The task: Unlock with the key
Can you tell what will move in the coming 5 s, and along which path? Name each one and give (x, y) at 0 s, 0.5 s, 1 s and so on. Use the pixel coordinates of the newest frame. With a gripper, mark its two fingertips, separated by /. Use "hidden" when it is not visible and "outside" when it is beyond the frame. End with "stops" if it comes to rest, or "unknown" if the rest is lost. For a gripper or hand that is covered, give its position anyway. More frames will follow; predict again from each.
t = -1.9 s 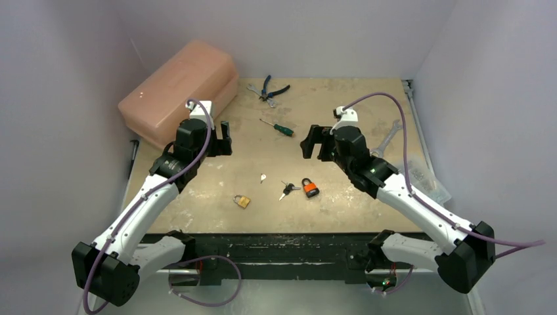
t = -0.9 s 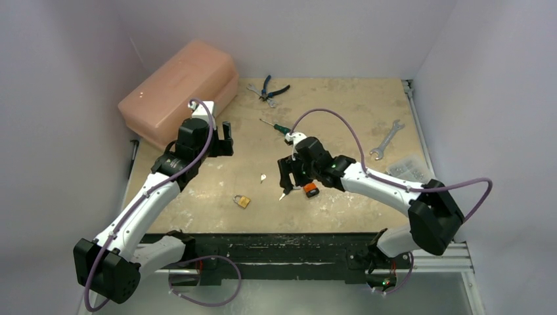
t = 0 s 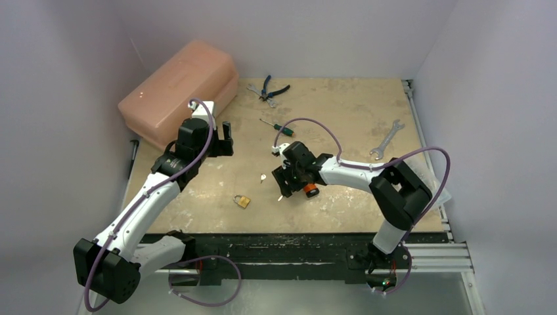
black-headed keys on a ring: (289, 190) (288, 191) (287, 191) (287, 190) (285, 187) (284, 187) (282, 189) (280, 190) (281, 194) (280, 202) (280, 201)
robot's left gripper: (207, 140)/(232, 141) (207, 140)/(232, 141) (207, 140)/(232, 141) (207, 140)/(232, 141) (207, 140)/(232, 141) (208, 140)/(233, 141) (213, 139)/(236, 141) (234, 143)/(253, 150) (255, 157)/(267, 171) (266, 170)/(271, 191) (271, 179)/(273, 197)
robot's right gripper: (283, 193)/(295, 184) (286, 191)/(294, 187) (285, 196)/(297, 189) (288, 192)/(298, 186) (290, 188)/(291, 187) (291, 193)/(292, 193) (289, 193)/(289, 193) (286, 189)/(286, 188) (286, 197)/(286, 197) (288, 204)/(288, 204) (289, 203)/(290, 203)

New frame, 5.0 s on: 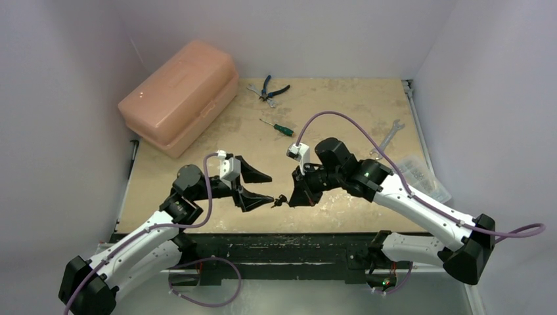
black-headed keys on a ring: (280, 201) (282, 199) (281, 199) (280, 200) (278, 201) (277, 200) (273, 186) (271, 180) stops
robot's left gripper: (271, 179)/(273, 198) (275, 185)/(276, 200) (278, 188)/(279, 199) (279, 187)/(280, 197) (281, 192)/(281, 199) (280, 196)/(280, 198) (276, 182)/(277, 184) (270, 176)/(271, 177) stops
robot's right gripper: (289, 203)/(290, 202) (289, 201)/(290, 200) (289, 201)/(289, 200) (287, 202)/(287, 201) (286, 201)/(286, 201) (286, 201)/(286, 200) (286, 182)/(305, 172) (297, 172)/(323, 167) (298, 186)/(321, 179) (303, 189)/(320, 185) (304, 191)/(317, 188)

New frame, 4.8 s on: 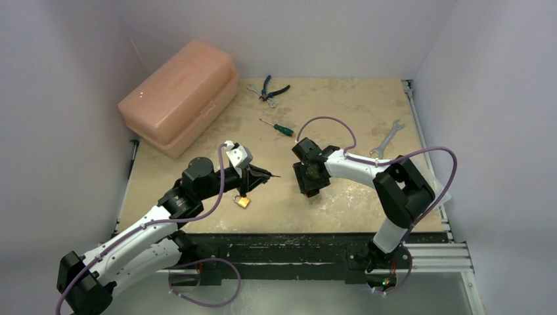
black-headed keys on a ring: (268, 178) (268, 178) (267, 178) (266, 175) (265, 172) (269, 169) (277, 166) (284, 163) (293, 162) (297, 161) (298, 161)
orange and black padlock: (310, 188) (309, 188) (309, 188) (315, 176) (321, 164) (323, 157) (319, 153) (315, 149) stops
robot's left gripper: (268, 173)/(269, 175) (268, 173)/(269, 175) (268, 173)/(269, 175) (268, 173)/(269, 174) (267, 170)/(268, 171) (267, 161)/(267, 162) (267, 153)/(268, 153) (283, 158)/(284, 159) (293, 157)/(295, 158) (297, 156)/(298, 157) (300, 156)/(301, 156)
robot's right gripper: (304, 191)/(317, 188) (301, 192)/(318, 187) (304, 190)/(316, 187) (303, 185)/(315, 185) (310, 160)/(321, 167) (325, 150)/(327, 161) (317, 141)/(315, 152) stops

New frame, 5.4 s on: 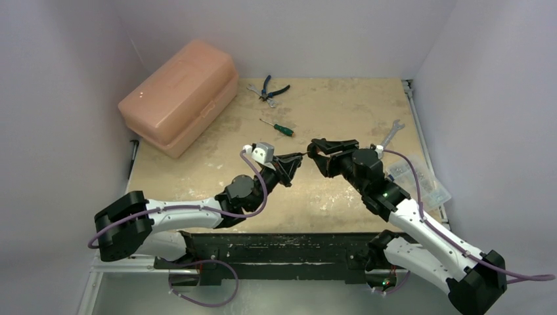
orange and black padlock: (317, 149) (317, 146) (317, 143) (318, 141) (316, 141) (314, 141) (314, 140) (313, 139) stops
robot's right gripper: (314, 141)/(312, 153) (314, 139)/(312, 152) (314, 139)/(312, 151) (313, 134)/(313, 146) (312, 134)/(313, 147) (310, 135)/(310, 148) (309, 134)/(310, 147) (308, 134)/(309, 146) (306, 133)/(308, 145) stops

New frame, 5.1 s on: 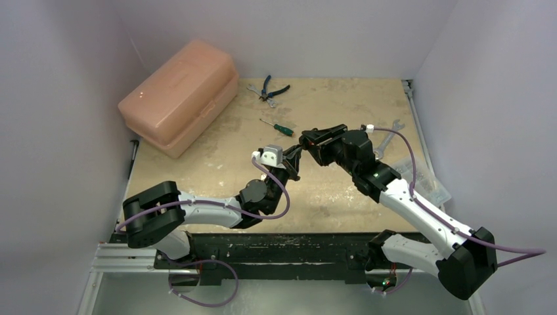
orange and black padlock: (309, 138) (309, 137) (308, 137) (308, 137) (307, 137) (304, 142) stops
robot's left gripper: (299, 147)/(301, 147) (299, 146)/(301, 146) (299, 145)/(301, 146) (299, 144)/(301, 145) (299, 145)/(301, 146) (295, 148)/(302, 151) (285, 147)/(302, 157) (286, 149)/(302, 159) (294, 148)/(307, 156) (296, 144)/(307, 151) (303, 149)/(307, 151)
robot's right gripper: (303, 134)/(305, 146) (303, 133)/(305, 145) (301, 133)/(303, 145) (301, 133)/(304, 144) (301, 133)/(304, 145) (298, 138)/(302, 149) stops

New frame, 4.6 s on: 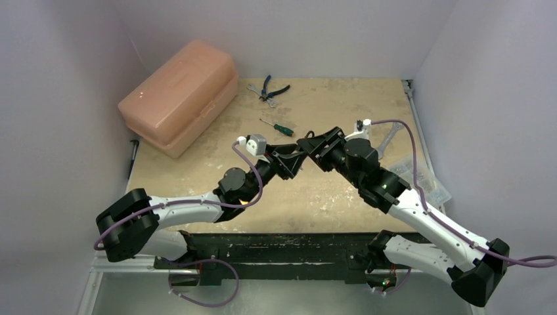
black-headed keys on a ring: (297, 156) (293, 156) (286, 156) (282, 159) (282, 163) (285, 165) (286, 165) stops
orange and black padlock: (305, 143) (303, 143) (293, 138) (292, 140) (293, 144) (297, 147) (298, 148) stops
robot's left gripper: (297, 144)/(307, 151) (303, 149)/(307, 151) (295, 146)/(299, 149) (289, 140)/(291, 143) (294, 150)/(294, 154) (299, 155)/(298, 159) (301, 155)/(299, 159) (300, 151)/(300, 165) (292, 152)/(295, 161) (288, 154)/(293, 164) (292, 163)/(292, 164)
robot's right gripper: (299, 141)/(306, 149) (297, 141)/(303, 150) (294, 139)/(310, 148) (299, 148)/(310, 141) (296, 150)/(302, 139) (295, 147)/(298, 140) (293, 147)/(294, 144) (294, 147)/(295, 145) stops

